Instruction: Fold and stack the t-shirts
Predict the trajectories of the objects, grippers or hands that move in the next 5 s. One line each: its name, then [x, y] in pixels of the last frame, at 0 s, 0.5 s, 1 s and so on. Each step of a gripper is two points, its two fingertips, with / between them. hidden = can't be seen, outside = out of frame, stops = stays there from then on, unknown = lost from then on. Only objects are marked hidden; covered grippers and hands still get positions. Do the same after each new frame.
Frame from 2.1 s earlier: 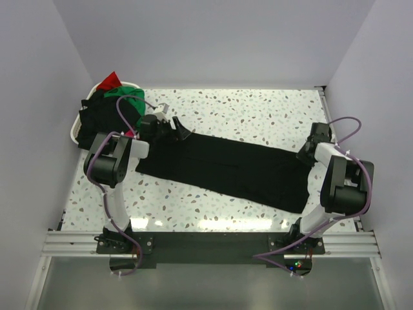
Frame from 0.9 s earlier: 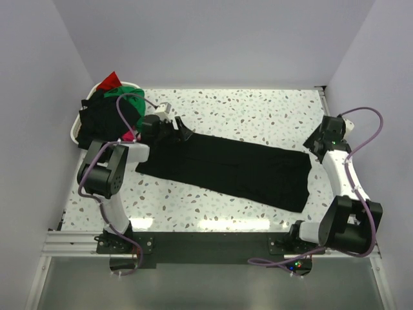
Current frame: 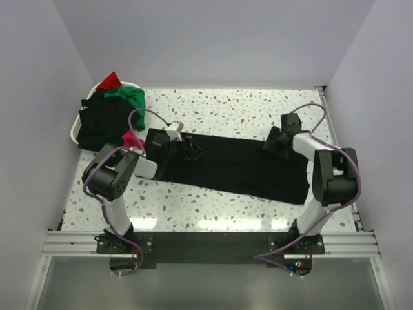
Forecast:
black t-shirt: [231, 165] [233, 153] [234, 150] [234, 150] [233, 149] [231, 147] [230, 146] [231, 149] [232, 154] [227, 152] [226, 152]
robot's left gripper: [190, 149]/[202, 151] [189, 153]/[201, 154] [184, 154]/[198, 156] [173, 159]/[188, 160] [171, 163]/[186, 164] [176, 171]/[191, 173] [187, 180]/[201, 183] [210, 192]/[222, 195] [217, 198]/[229, 202] [200, 188]/[216, 193] [177, 175]/[196, 178]
robot's right gripper: [264, 150]/[275, 155] [261, 124]/[271, 128] [258, 116]/[269, 120] [256, 118]/[268, 122] [255, 140]/[267, 143] [253, 129]/[264, 132] [246, 118]/[258, 121] [237, 114]/[251, 116] [230, 113]/[243, 115] [231, 127]/[247, 127] [232, 177]/[247, 175]

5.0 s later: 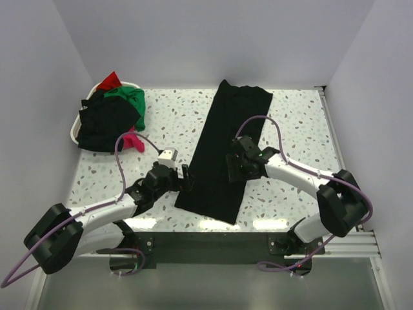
black t-shirt: [226, 152] [226, 152] [226, 152] [226, 152] [226, 152] [227, 151] [228, 151] [228, 150] [231, 142] [233, 135] [234, 130]
robot's left gripper: [176, 176]/[194, 178] [169, 181]/[187, 184] [167, 187]/[185, 190] [173, 195]/[185, 198] [172, 200]/[181, 202] [176, 203]/[180, 204] [181, 205]/[181, 205] [188, 194]/[188, 194] [199, 178]/[199, 178] [206, 154]/[206, 154] [208, 134]/[208, 134]
robot's right gripper: [231, 179]/[246, 178] [228, 207]/[241, 205] [231, 221]/[239, 220] [234, 221]/[235, 221] [236, 221]/[236, 221] [236, 221]/[236, 221] [236, 220]/[237, 220] [241, 212]/[241, 212] [249, 188]/[249, 188] [253, 168]/[253, 168] [256, 151]/[256, 151]

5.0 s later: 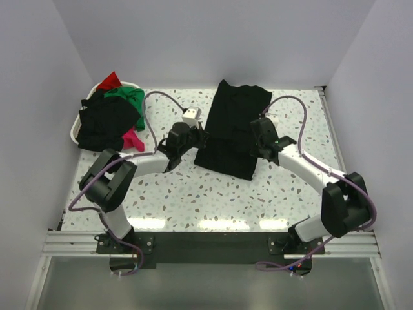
robot's left gripper: [208, 134]/[208, 134] [211, 121]/[211, 121] [201, 112]/[215, 115] [194, 125]/[208, 128] [187, 146]/[200, 149] [187, 147]/[199, 149] [190, 152]/[201, 155] [195, 157]/[202, 159] [198, 155]/[203, 156] [201, 157]/[201, 157] [202, 166]/[202, 166]
robot's right gripper: [256, 151]/[256, 151] [259, 142]/[259, 142] [251, 128]/[266, 131] [252, 140]/[267, 143] [251, 162]/[262, 164] [249, 168]/[257, 169] [251, 169]/[252, 169] [251, 169]/[252, 169] [251, 169]/[251, 169] [252, 169]/[252, 169] [256, 173]/[257, 173]

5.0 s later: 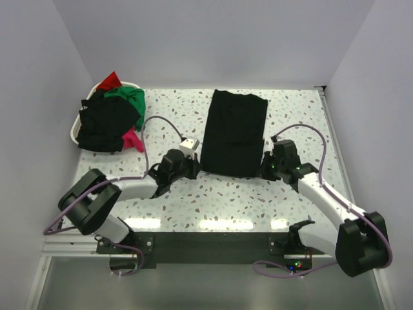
black t-shirt: [234, 134] [231, 144] [231, 141] [233, 138] [234, 135] [233, 130] [232, 126] [231, 123] stops
robot's left gripper: [202, 166]/[202, 166] [201, 177]/[201, 177] [204, 164]/[204, 164] [206, 142]/[206, 142] [210, 125]/[210, 125] [208, 112]/[208, 112] [206, 106]/[207, 106] [189, 91]/[205, 93] [191, 114]/[204, 116] [194, 125]/[206, 126] [197, 125]/[205, 126]
robot's right gripper: [256, 174]/[257, 174] [262, 179]/[262, 179] [265, 159]/[265, 159] [265, 136]/[265, 136] [266, 120]/[266, 120] [261, 104]/[261, 104] [258, 100]/[258, 100] [247, 88]/[266, 92] [251, 116]/[268, 120] [247, 123]/[262, 128] [248, 124]/[257, 127]

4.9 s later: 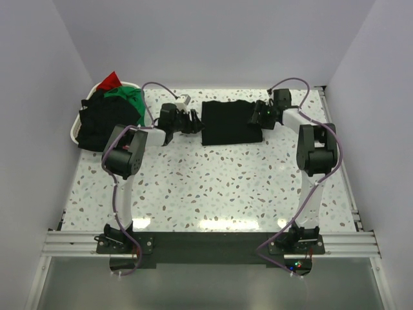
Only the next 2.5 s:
black t-shirt: [231, 123] [232, 123] [257, 121] [290, 122] [294, 125] [294, 125]
robot's left gripper: [197, 125]/[205, 126] [194, 126]/[206, 127] [192, 126]/[204, 128] [192, 125]/[204, 127] [189, 123]/[202, 125] [179, 117]/[193, 119]
robot's right gripper: [248, 123]/[258, 127] [252, 126]/[252, 126] [278, 125]/[279, 125] [315, 125]/[315, 125] [317, 124]/[337, 129] [291, 125]/[311, 134]

